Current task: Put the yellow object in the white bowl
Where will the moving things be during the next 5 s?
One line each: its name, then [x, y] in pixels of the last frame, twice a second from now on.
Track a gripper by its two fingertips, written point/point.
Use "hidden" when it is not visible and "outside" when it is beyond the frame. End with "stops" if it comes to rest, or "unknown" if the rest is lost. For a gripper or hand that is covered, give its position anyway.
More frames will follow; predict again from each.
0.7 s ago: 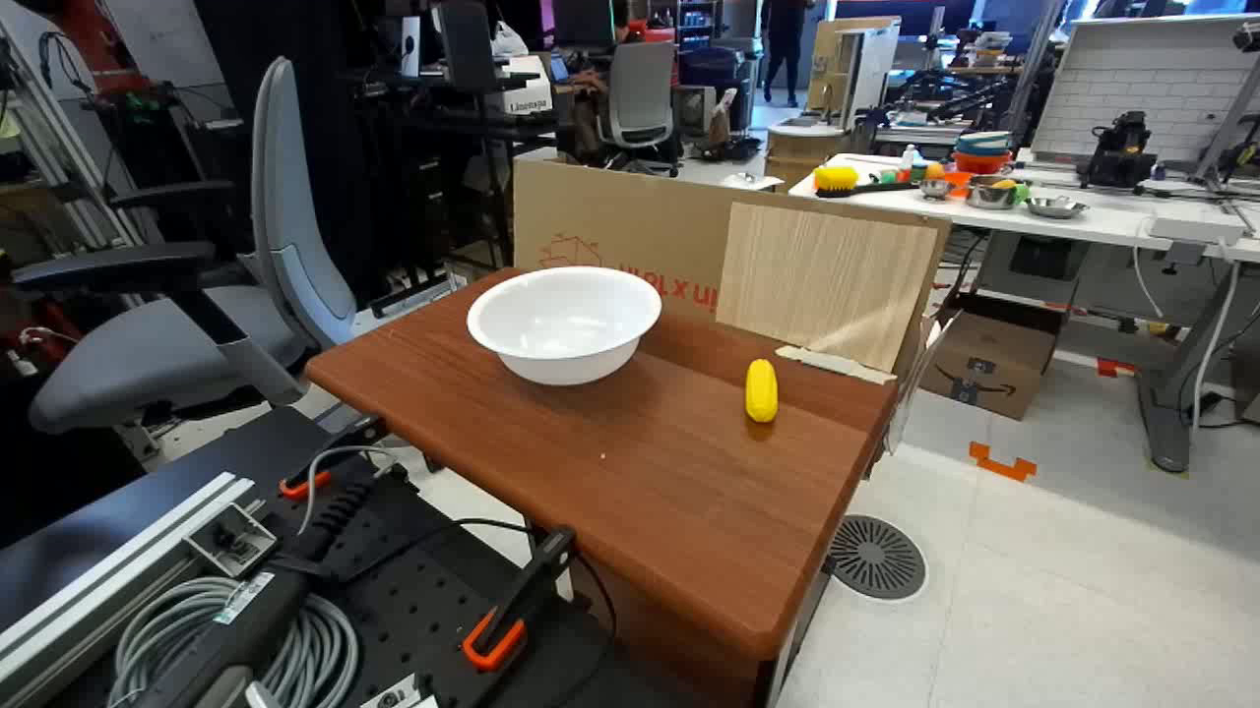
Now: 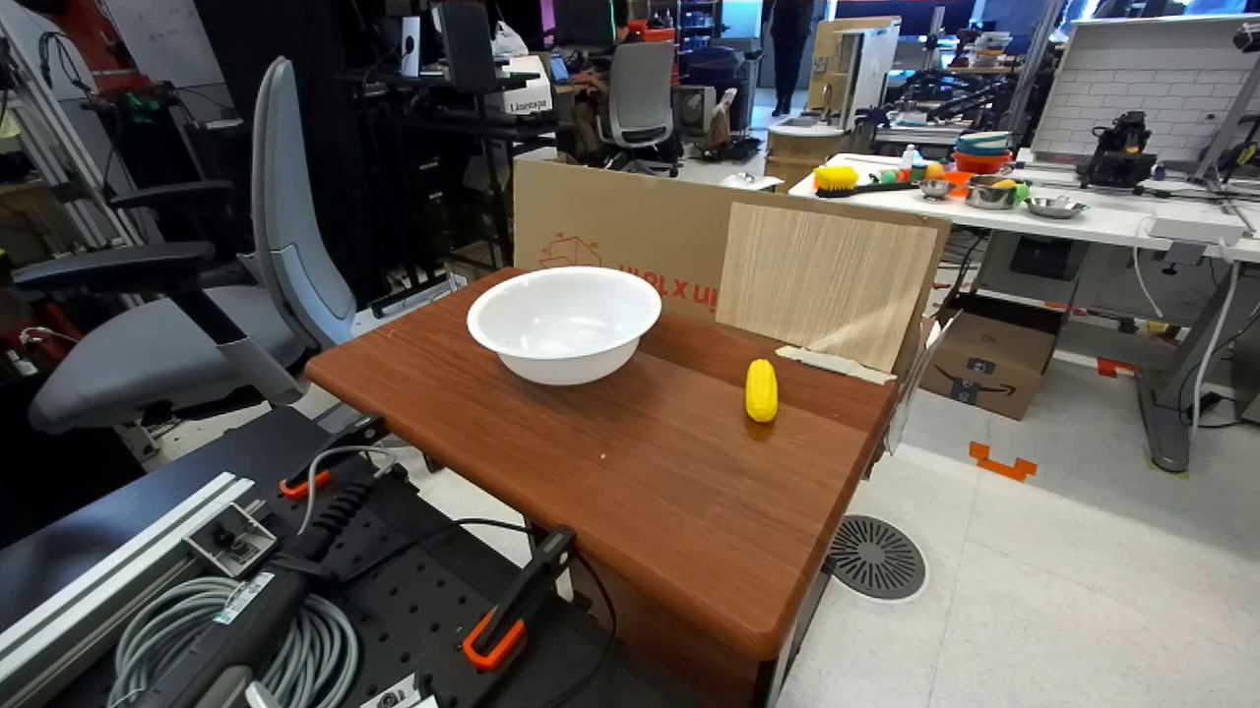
yellow toy corn cob: [762, 389] [762, 389] [762, 389] [762, 389] [762, 389] [762, 389] [762, 389] [762, 389] [767, 392] [753, 369] [686, 284]
gripper: [588, 43]/[483, 88] [590, 47]/[481, 89] [717, 100]/[577, 126] [782, 201]/[666, 202] [803, 282]/[709, 274] [812, 349]/[722, 336] [815, 398]/[725, 378] [811, 407]/[731, 389] [791, 388]/[751, 380] [805, 398]/[783, 393] [765, 290]/[745, 287]

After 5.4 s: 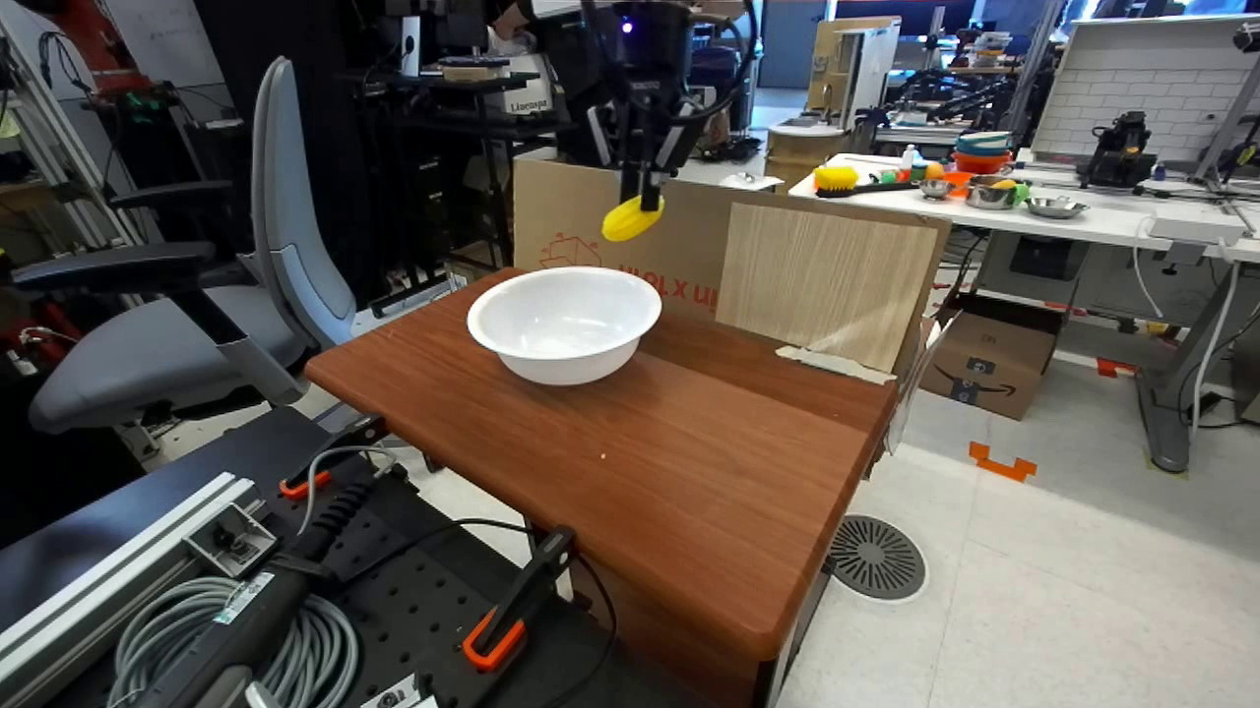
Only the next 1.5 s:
yellow toy corn cob: [632, 216] [576, 262] [575, 306] [589, 338]
gripper: [650, 211]/[632, 209] [588, 265]/[574, 263] [586, 284]/[570, 281] [604, 241]/[560, 237]

